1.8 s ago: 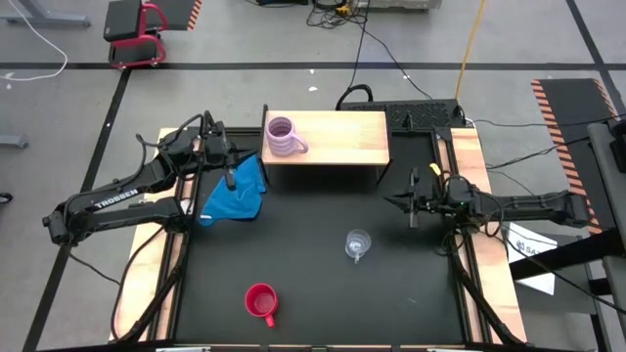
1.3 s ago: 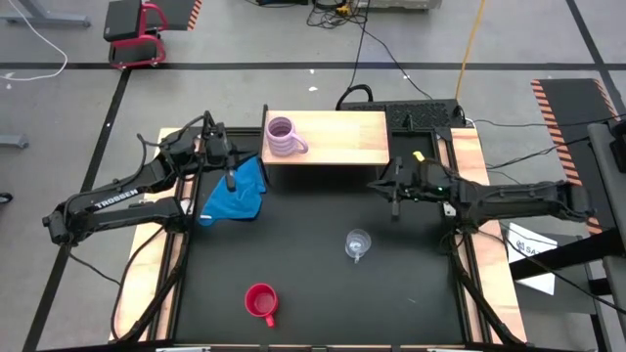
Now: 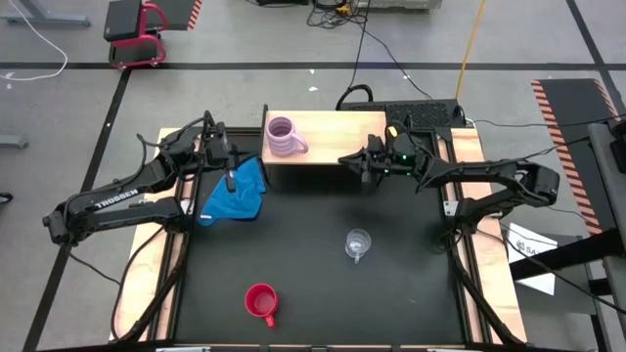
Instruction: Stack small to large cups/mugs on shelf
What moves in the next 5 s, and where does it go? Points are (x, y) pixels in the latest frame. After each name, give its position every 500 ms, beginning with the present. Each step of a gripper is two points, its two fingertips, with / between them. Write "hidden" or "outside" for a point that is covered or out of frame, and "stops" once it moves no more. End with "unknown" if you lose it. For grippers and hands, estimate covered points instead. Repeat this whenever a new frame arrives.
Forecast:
right gripper: (337, 158)/(337, 160) (326, 149)/(326, 151) (317, 139)/(317, 142) (317, 136)/(316, 143) (317, 135)/(314, 149) (317, 137)/(315, 150) (315, 138)/(313, 153) (308, 134)/(305, 150) (304, 136)/(301, 151) (300, 142)/(296, 159) (298, 147)/(295, 163)

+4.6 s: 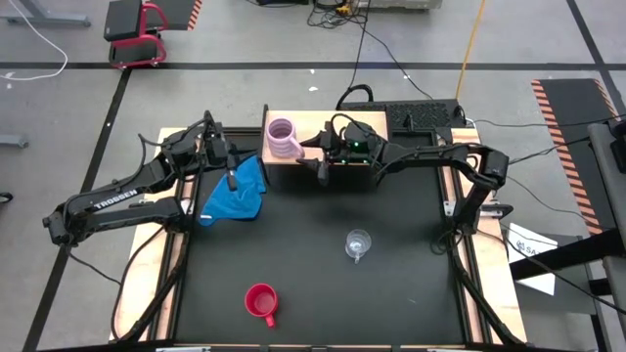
left gripper: (257, 149)/(257, 151) (257, 149)/(257, 151) (257, 150)/(257, 152) (257, 150)/(257, 152) (257, 150)/(257, 152) (257, 150)/(257, 152) (257, 150)/(257, 152) (257, 150)/(257, 152) (254, 152)/(254, 154) (238, 156)/(238, 158) (230, 163)/(230, 165)
right gripper: (299, 144)/(295, 160) (297, 148)/(295, 164) (295, 151)/(294, 166) (294, 151)/(293, 167) (292, 153)/(291, 168) (293, 154)/(292, 169) (304, 147)/(303, 163) (320, 154)/(320, 165) (341, 164)/(342, 170) (364, 177)/(364, 179) (376, 189)/(376, 191)

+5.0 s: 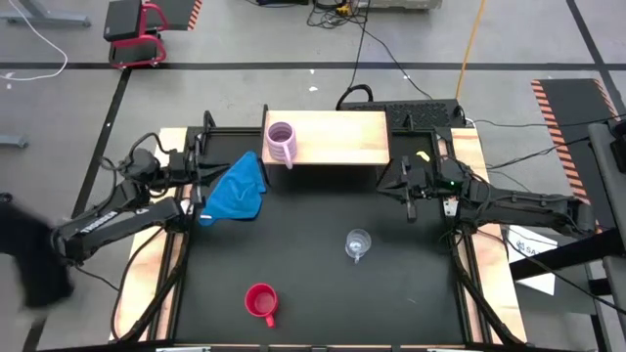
left gripper: (230, 163)/(230, 165) (230, 171)/(230, 173) (237, 177)/(237, 179) (240, 177)/(240, 179) (241, 176)/(241, 178) (241, 176)/(241, 178) (241, 176)/(241, 178) (240, 176)/(240, 178) (232, 193)/(231, 195) (218, 221)/(217, 223) (227, 240)/(226, 242)
right gripper: (376, 189)/(376, 191) (385, 205)/(385, 207) (385, 205)/(385, 207) stops

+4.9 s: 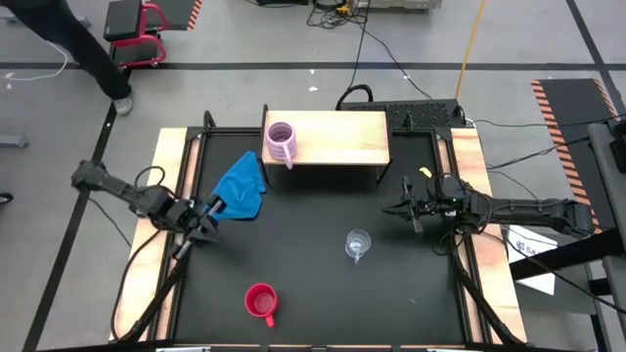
left gripper: (224, 240)/(223, 242) (240, 242)/(239, 243) (244, 245)/(243, 247) (248, 262)/(247, 264) (252, 276)/(251, 278) (254, 276)/(253, 278) (255, 280)/(254, 282) (257, 286)/(256, 288) (259, 288)/(256, 291) stops

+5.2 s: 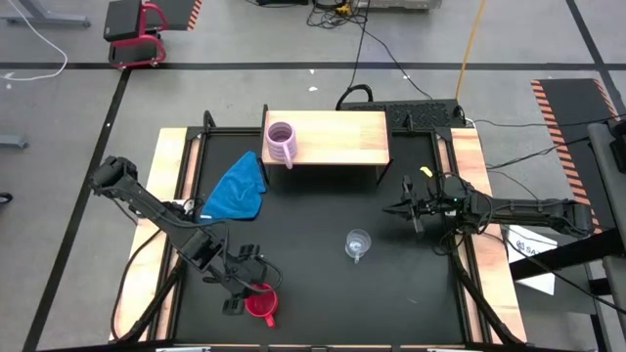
left gripper: (264, 286)/(256, 295) (269, 283)/(261, 298) (270, 283)/(262, 298) (270, 283)/(262, 298) (271, 284)/(262, 298) (269, 286)/(263, 297) (267, 288)/(264, 294) (267, 288)/(265, 292) (267, 287)/(265, 291) (266, 286)/(264, 290) (266, 282)/(264, 285)

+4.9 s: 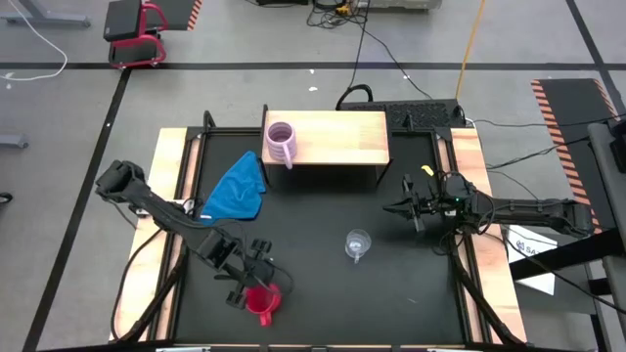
red mug: (263, 300) (265, 286) (259, 275) (253, 265) (249, 254) (245, 244) (255, 238) (271, 224) (290, 194) (299, 177) (303, 169)
left gripper: (266, 286)/(264, 289) (266, 266)/(264, 269) (259, 255)/(257, 258) (251, 244)/(249, 247) (246, 233)/(244, 237) (240, 222)/(239, 226) (248, 218)/(247, 221) (262, 205)/(261, 208) (279, 177)/(279, 179) (287, 160)/(287, 163) (290, 151)/(290, 154)

